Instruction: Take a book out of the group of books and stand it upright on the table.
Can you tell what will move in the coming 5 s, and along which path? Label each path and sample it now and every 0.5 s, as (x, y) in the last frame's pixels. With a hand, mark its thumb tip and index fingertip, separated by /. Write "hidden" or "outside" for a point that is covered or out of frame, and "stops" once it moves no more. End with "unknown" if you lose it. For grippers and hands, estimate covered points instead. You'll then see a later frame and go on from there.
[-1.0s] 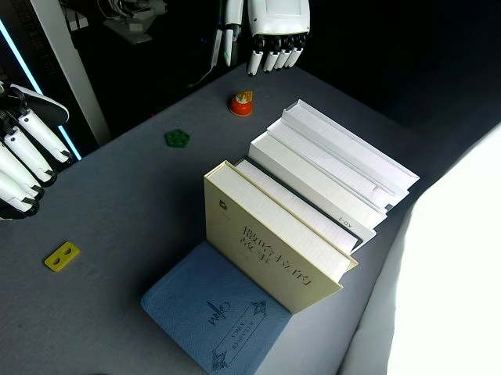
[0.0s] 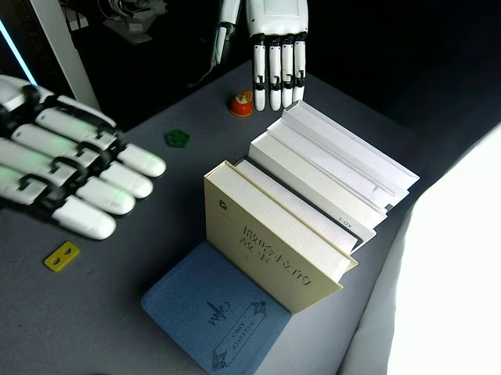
black hardcover book: (285, 227) (285, 227) (285, 227) (285, 227) (282, 225) (267, 216) (242, 198) (225, 191) (224, 195) (227, 202) (231, 209)
left robot hand: (112, 129)/(163, 168) (177, 125)/(233, 159) (211, 104)/(272, 141) (217, 116)/(277, 157) (211, 122)/(264, 161) (191, 112)/(243, 142) (163, 103)/(211, 119) (146, 109)/(194, 124) (136, 120)/(185, 140) (135, 130)/(183, 149) (125, 136)/(172, 161)

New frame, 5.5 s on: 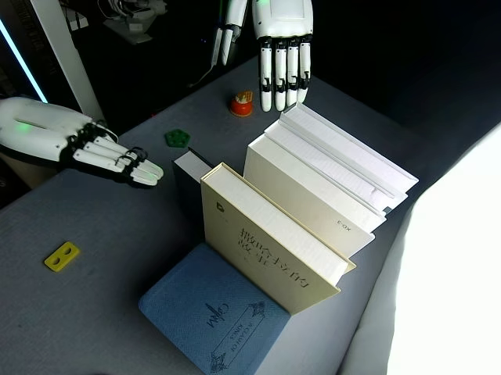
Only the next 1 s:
left robot hand: (114, 141)/(161, 173) (93, 136)/(108, 173) (79, 119)/(79, 156)
right robot hand: (225, 64)/(266, 110) (225, 65)/(262, 92) (231, 66)/(262, 80)

